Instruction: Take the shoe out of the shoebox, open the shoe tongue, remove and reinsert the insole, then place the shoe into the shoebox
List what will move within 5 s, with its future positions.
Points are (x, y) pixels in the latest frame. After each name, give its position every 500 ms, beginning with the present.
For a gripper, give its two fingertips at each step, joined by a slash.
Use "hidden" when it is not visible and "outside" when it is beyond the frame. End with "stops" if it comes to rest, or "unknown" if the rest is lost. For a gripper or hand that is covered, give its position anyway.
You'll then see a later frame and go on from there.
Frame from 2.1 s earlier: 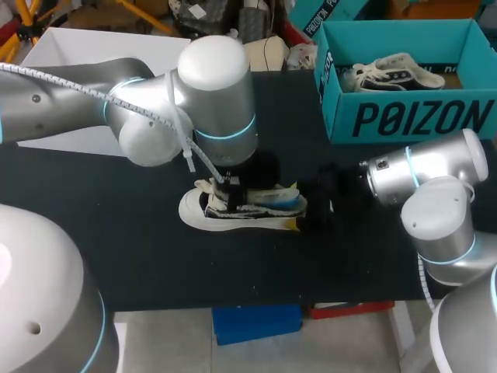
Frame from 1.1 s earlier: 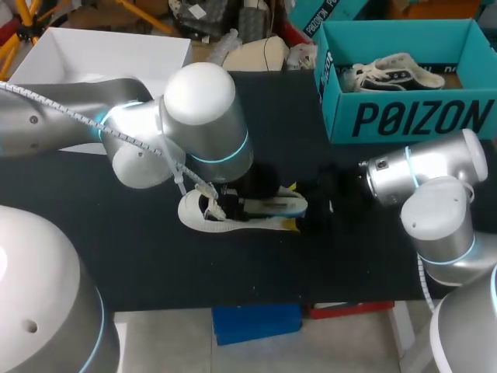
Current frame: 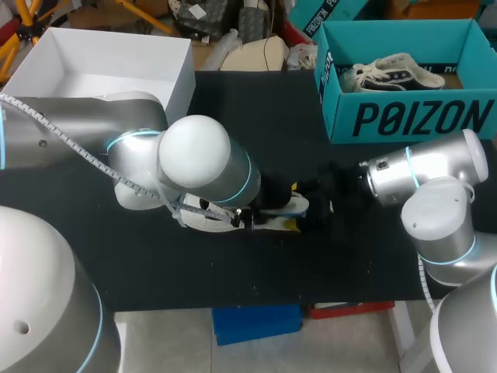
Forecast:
blue and white insole: (255, 206) (256, 205) (257, 204) (258, 202) (259, 200) (278, 180) (294, 151) (274, 145) (265, 147) (268, 146) (269, 140)
robot's left gripper: (264, 193)/(263, 216) (267, 195)/(267, 217) (284, 197)/(284, 216) (288, 205)/(288, 209) (290, 204)/(290, 208) (312, 171)/(313, 175) (322, 133)/(323, 137) (299, 127)/(300, 131) (281, 118)/(282, 121) (280, 108)/(280, 112) (278, 90)/(278, 92)

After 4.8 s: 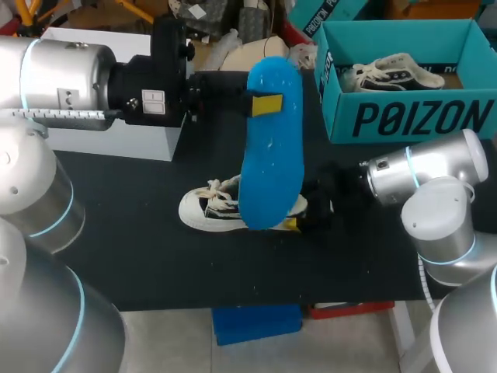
blue and white insole: (272, 145) (263, 137) (255, 137) stops
robot's left gripper: (281, 100)/(281, 103) (268, 79)/(267, 81) (256, 83)/(256, 85) stops
robot's right gripper: (282, 224)/(284, 199) (282, 224)/(284, 199) (284, 225)/(285, 197) (297, 218)/(296, 189) (295, 225)/(295, 194) (293, 227)/(292, 196) (285, 223)/(284, 192) (283, 224)/(282, 194) (280, 221)/(277, 191) (283, 222)/(279, 190) (288, 226)/(284, 194)

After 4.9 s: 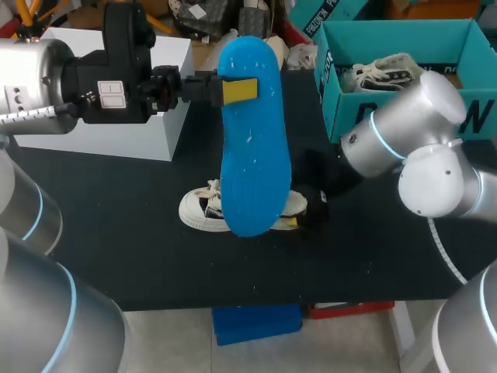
robot's right gripper: (287, 225)/(284, 193) (286, 226)/(283, 194) (285, 231)/(283, 199) (288, 231)/(286, 200) (290, 225)/(285, 195) (285, 210)/(283, 180) (271, 204)/(270, 174) (254, 211)/(255, 181) (249, 210)/(252, 189) (254, 199)/(254, 197) (254, 198)/(254, 197)

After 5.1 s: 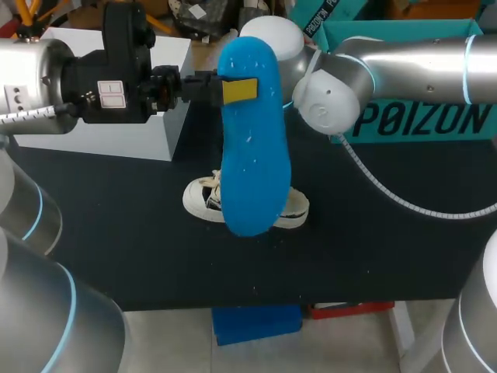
black and white canvas sneaker: (246, 199) (264, 170) (273, 162) (271, 164) (270, 172) (273, 183) stops
robot's right gripper: (255, 191)/(255, 190) (279, 156)/(280, 155) (292, 155)/(293, 154) (289, 161)/(290, 161) (286, 173)/(288, 173) (286, 183)/(292, 183) (268, 171)/(300, 179) (268, 151)/(305, 162) (271, 152)/(307, 166) (287, 139)/(315, 163) (298, 127)/(312, 156)

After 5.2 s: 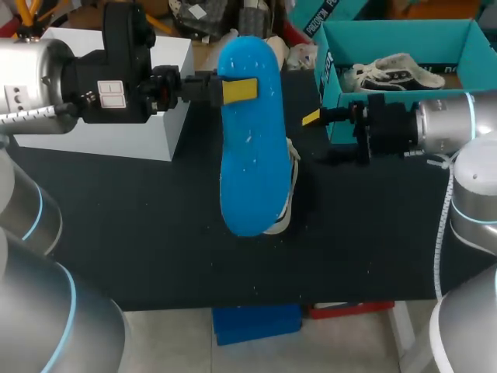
blue and white insole: (255, 138) (255, 138) (262, 141) (275, 146) (276, 140) (274, 157) (263, 177) (253, 172) (256, 171) (261, 171) (265, 171)
robot's left gripper: (256, 85)/(255, 87) (256, 85)/(255, 87) (264, 103)/(264, 107) (276, 133)/(276, 139) (280, 132)/(279, 138) (282, 151)/(281, 157) (265, 199)/(265, 203) (256, 202)/(255, 205) (260, 201)/(260, 204) (262, 228)/(262, 230) (269, 208)/(268, 210)

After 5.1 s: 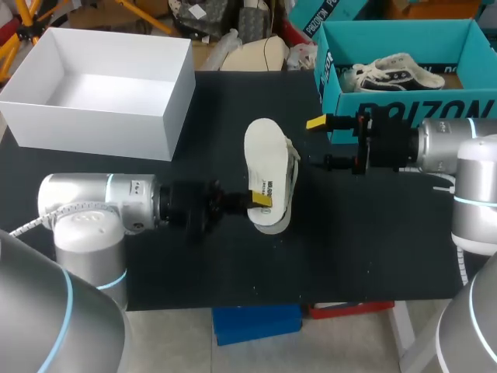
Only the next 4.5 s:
robot's left gripper: (270, 205)/(269, 207) (271, 201)/(271, 203) (271, 201)/(270, 203) (271, 201)/(271, 203) (271, 201)/(270, 203) (270, 201)/(270, 203) (267, 193)/(264, 199) (238, 174)/(220, 187) (244, 178)/(214, 176) (243, 201)/(206, 185)
robot's right gripper: (306, 127)/(306, 157) (302, 134)/(303, 162) (292, 142)/(292, 161) (277, 144)/(279, 153) (272, 145)/(272, 150) (269, 151)/(270, 152) stops

